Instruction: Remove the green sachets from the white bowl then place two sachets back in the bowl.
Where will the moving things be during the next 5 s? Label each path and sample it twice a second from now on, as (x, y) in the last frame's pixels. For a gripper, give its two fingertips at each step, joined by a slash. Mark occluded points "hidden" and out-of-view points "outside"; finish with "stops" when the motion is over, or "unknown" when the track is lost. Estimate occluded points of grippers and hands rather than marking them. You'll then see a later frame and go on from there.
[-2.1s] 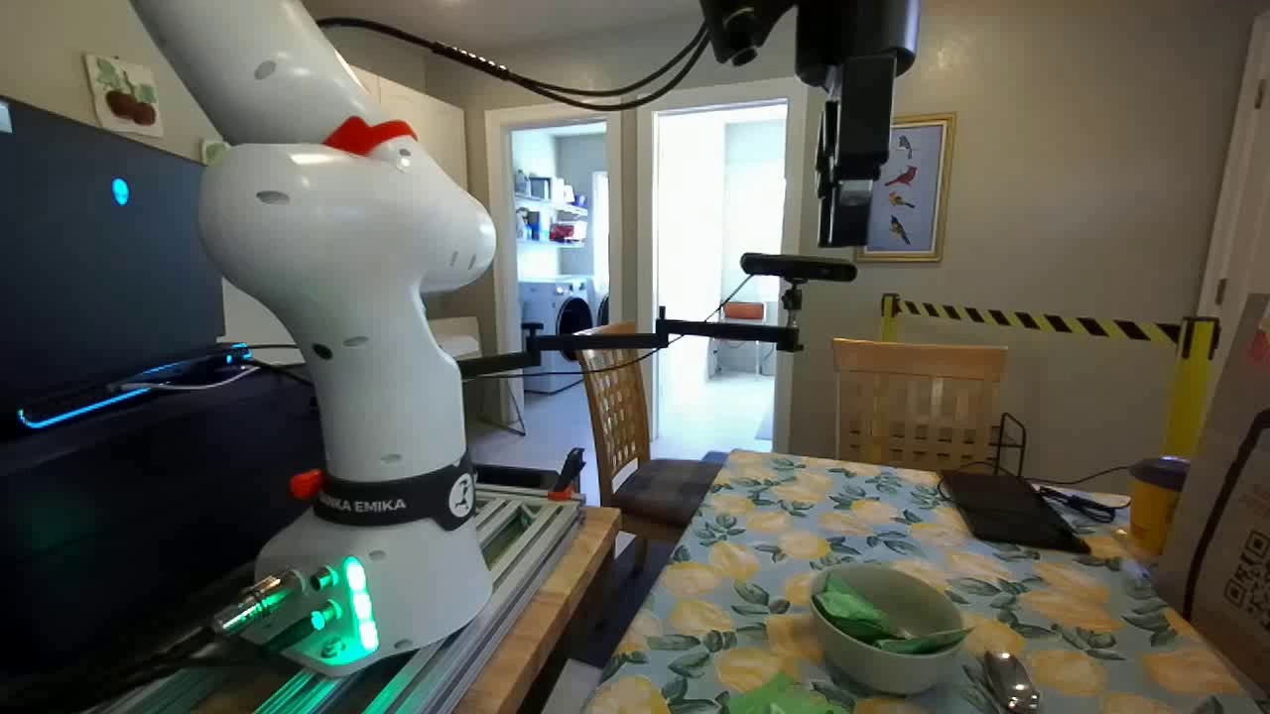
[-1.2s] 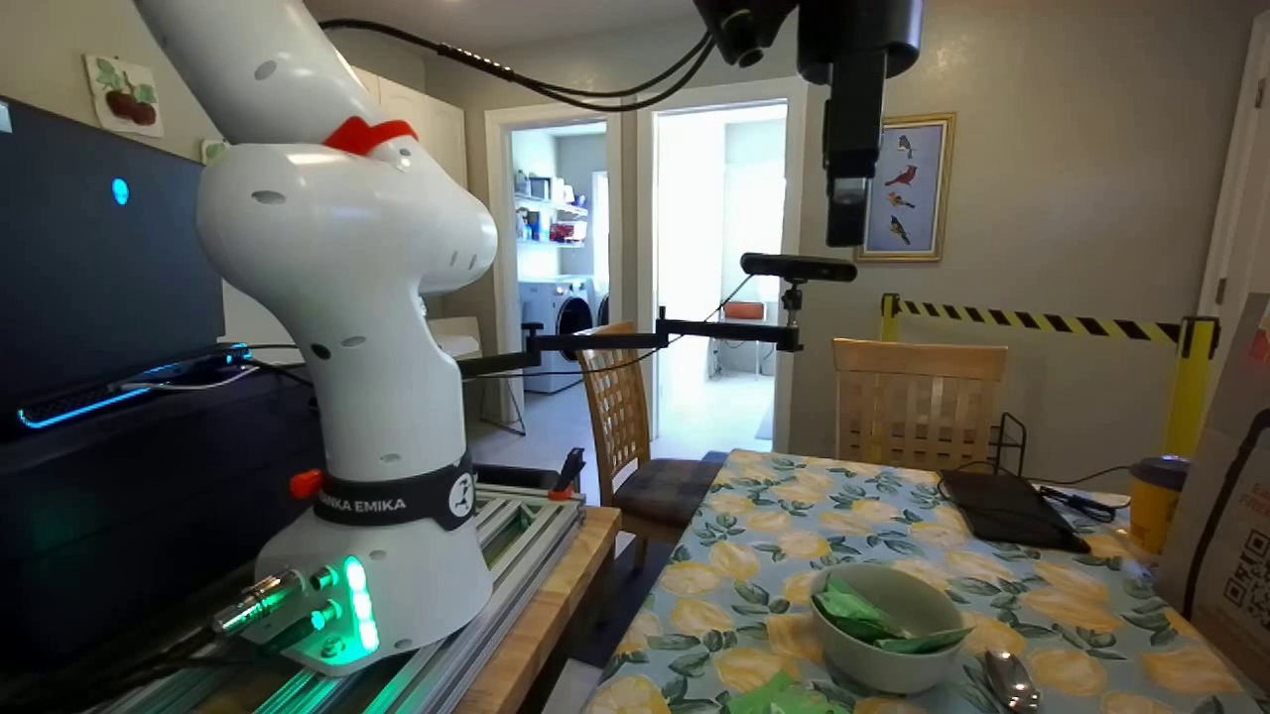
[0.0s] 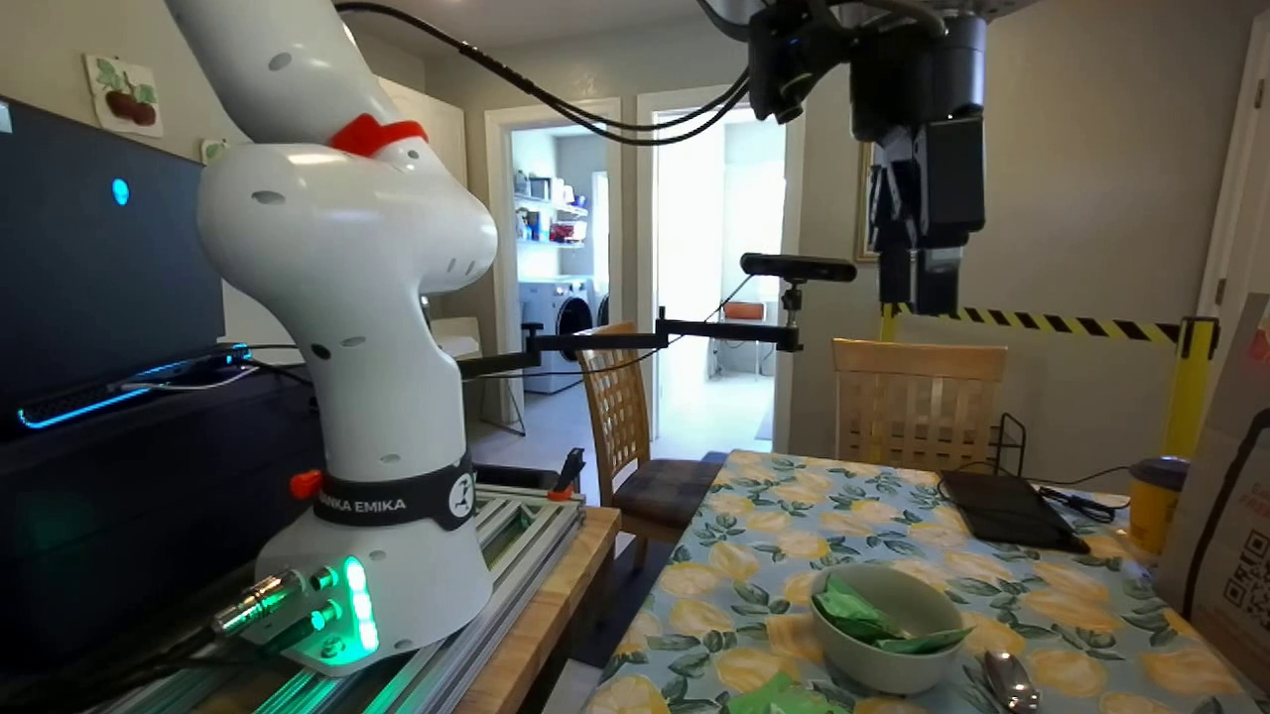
green sachet: (887, 623) (887, 623) (887, 623) (887, 623) (887, 623) (887, 623) (887, 623) (882, 620) (881, 618) (882, 592) (873, 571)
gripper: (940, 312)/(899, 303) (956, 413)/(879, 384) (946, 510)/(857, 469) (951, 524)/(863, 478) (973, 591)/(883, 538) (972, 629)/(889, 568) (965, 648)/(893, 584) (962, 636)/(933, 609) (949, 621)/(949, 621) (929, 566)/(929, 565) (902, 526)/(902, 526)

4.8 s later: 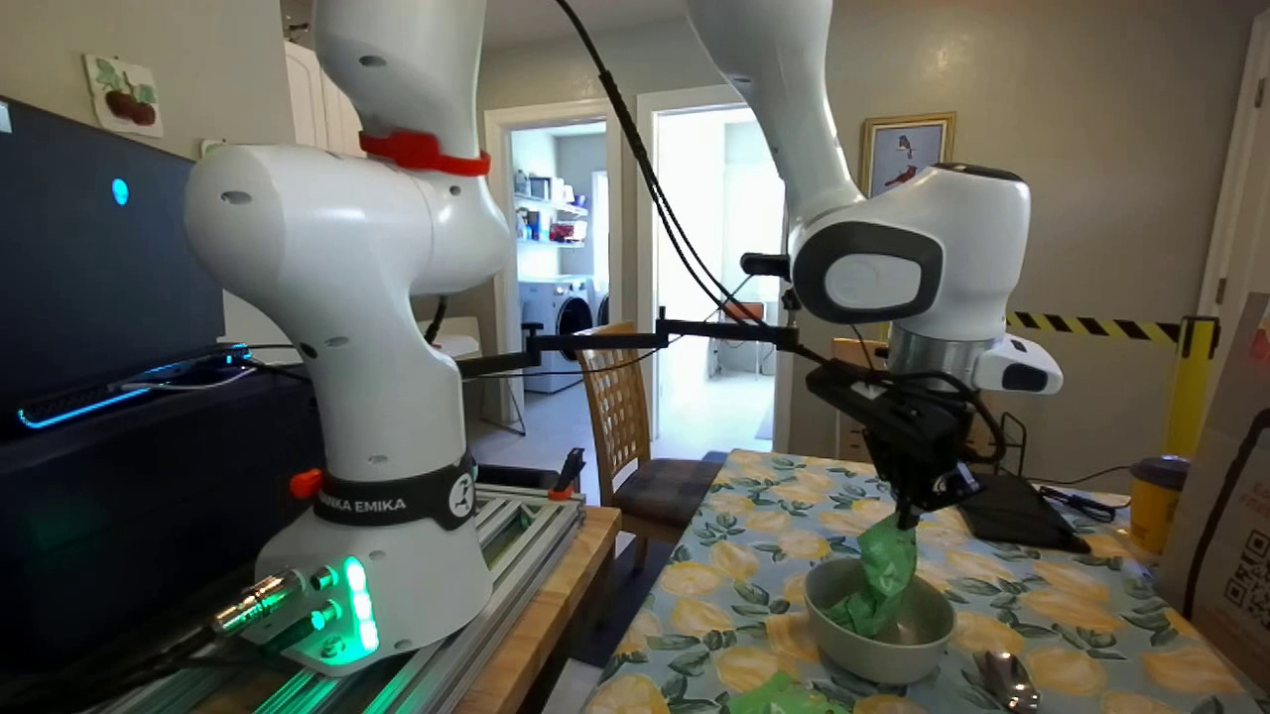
green sachet: (883, 567) (859, 579) (853, 607) (851, 646) (854, 694) hidden hidden hidden hidden hidden hidden
gripper: (907, 526)/(906, 526) (894, 548)/(893, 548) (889, 578)/(889, 578) (902, 613)/(901, 612) (918, 693)/(918, 692) outside outside/(978, 657) (982, 581)/(914, 523) (935, 601)/(871, 532) (927, 631)/(864, 557) (926, 631)/(864, 559)

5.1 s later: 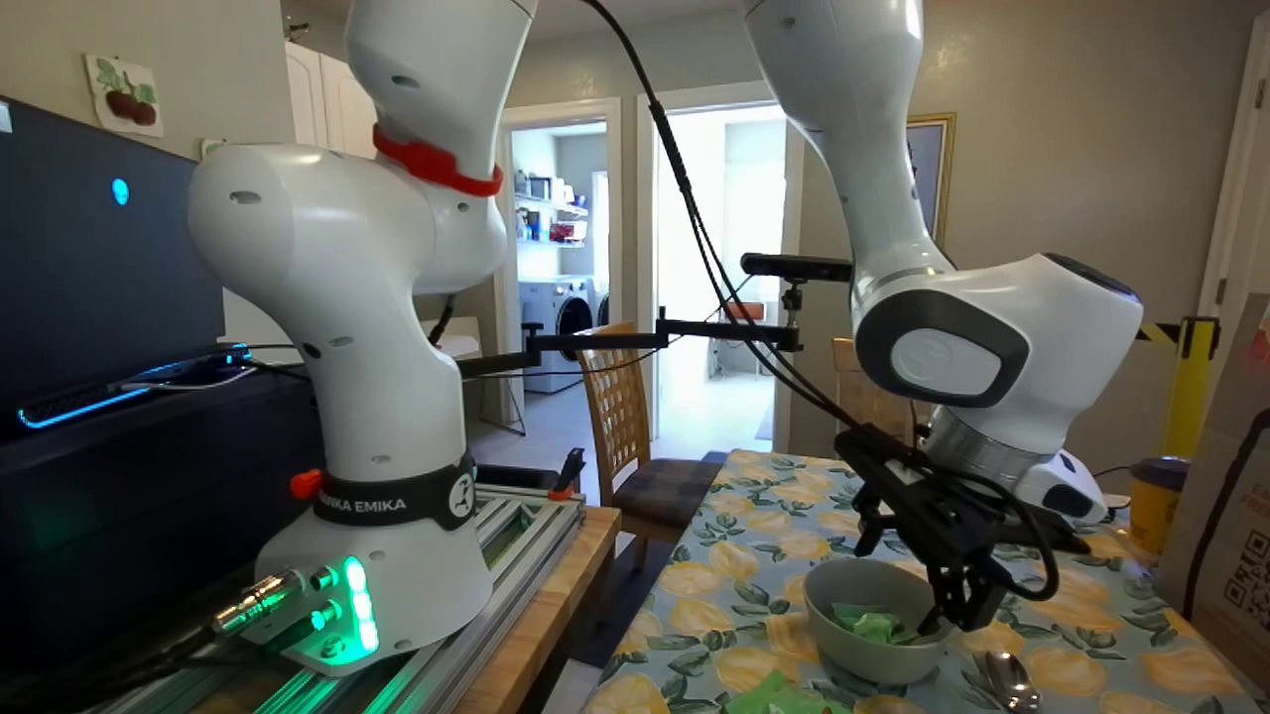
green sachet: (875, 627) (873, 627) (867, 625) (878, 607) (871, 609) (856, 622) (881, 669) (909, 696) (919, 711) (922, 712) (929, 707)
gripper: (925, 631)/(863, 559) (912, 644)/(850, 575) (892, 647)/(853, 605) (888, 624)/(877, 613) (892, 565)/(887, 560) (867, 604)/(864, 597) (887, 681)/(883, 672) (928, 707)/(923, 698) outside/(930, 708) outside/(923, 712) outside/(913, 686)

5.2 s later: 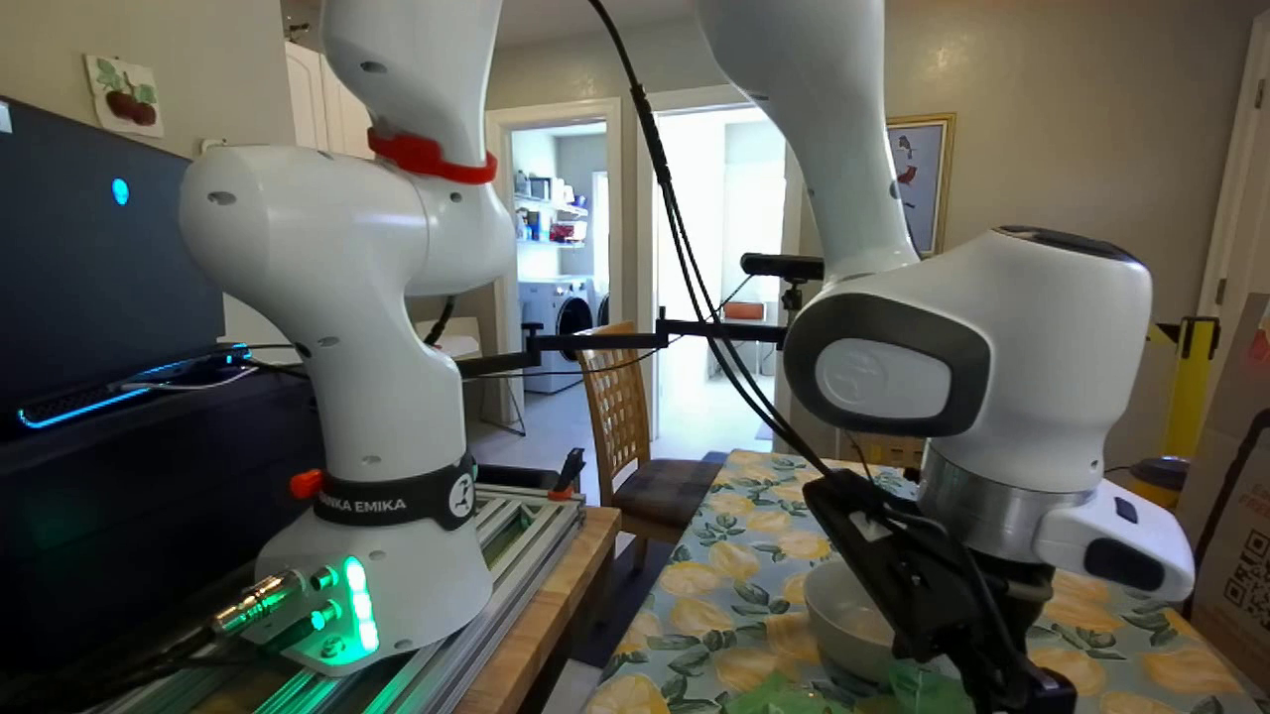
gripper: outside/(907, 665) outside/(854, 642) outside/(863, 647) outside/(865, 644) outside/(876, 675) (1051, 709)/(907, 688) (1056, 665)/(947, 688) outside outside outside outside

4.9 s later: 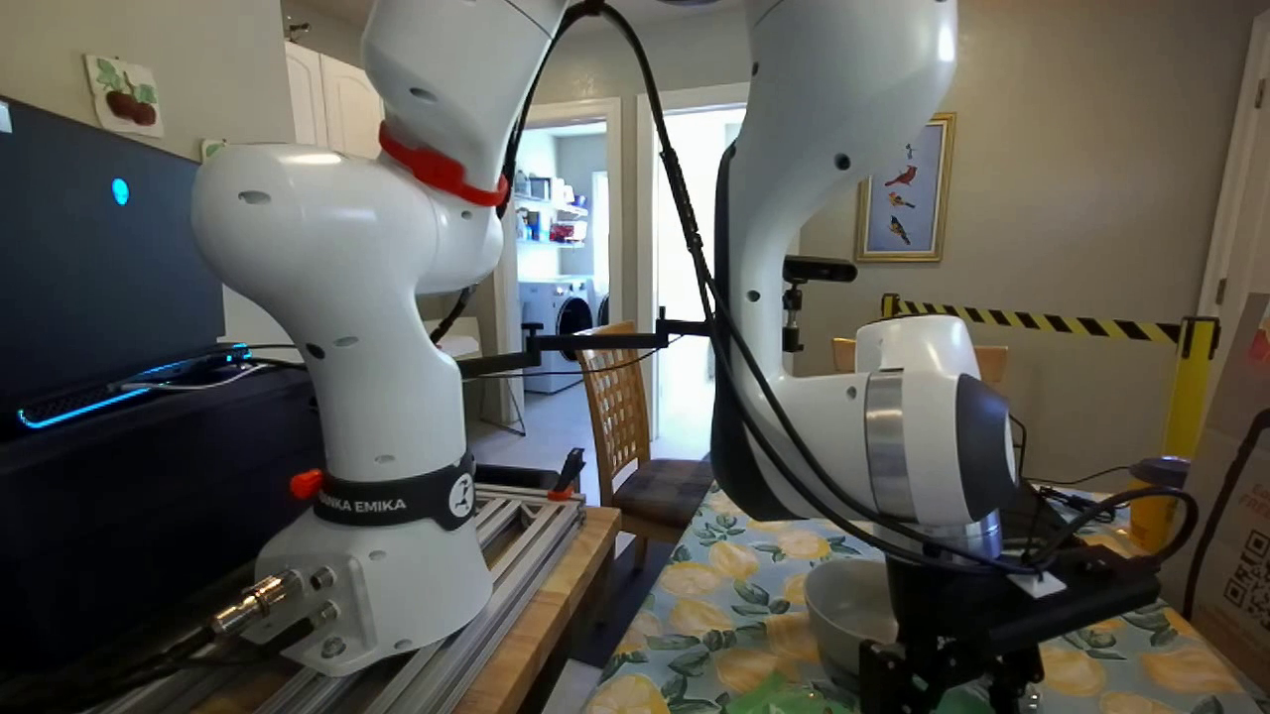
green sachet: (947, 712) (947, 712) (947, 712) hidden hidden (973, 696) (956, 654) (917, 606) (888, 585) (875, 612) (872, 619)
gripper: outside outside outside outside outside (981, 706)/(970, 711) (962, 613)/(951, 617) (920, 578)/(910, 581) (889, 570)/(880, 572) (894, 582)/(875, 584) (920, 575)/(852, 572)

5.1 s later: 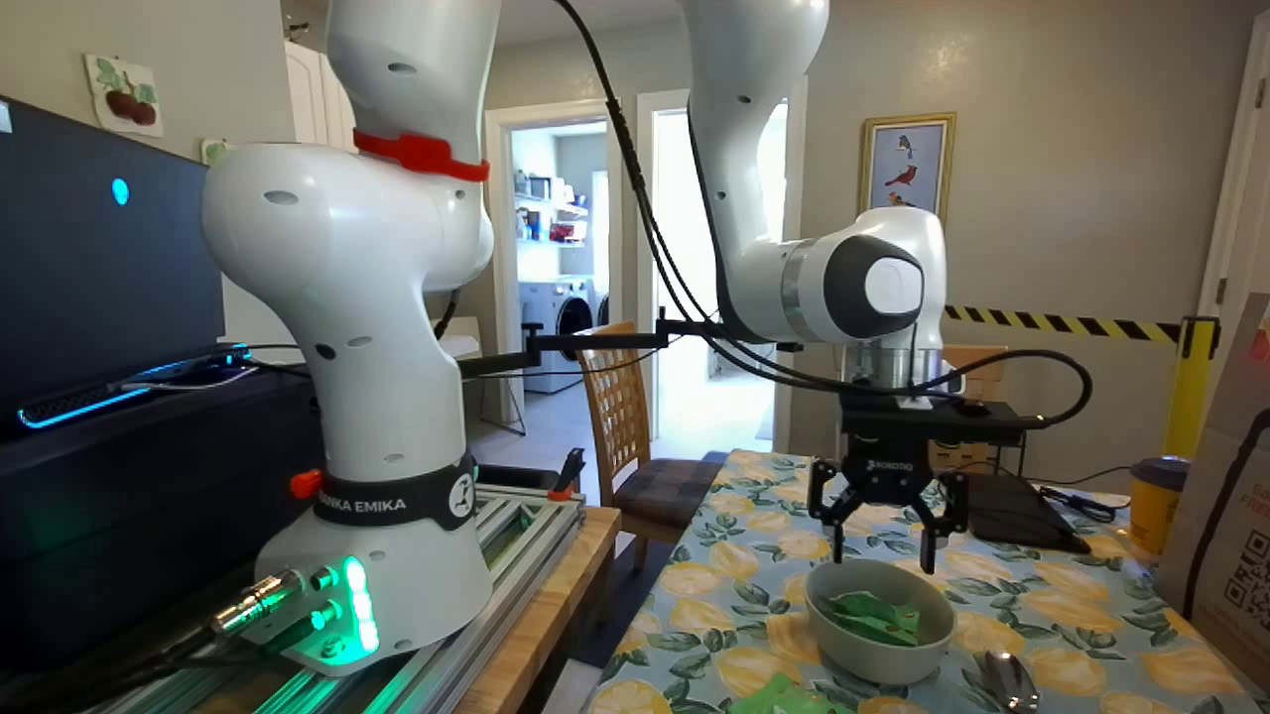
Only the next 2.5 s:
gripper: (926, 567)/(843, 559) (941, 534)/(847, 510) (921, 542)/(836, 500) (888, 526)/(832, 477) (901, 502)/(851, 460) (892, 500)/(840, 460)

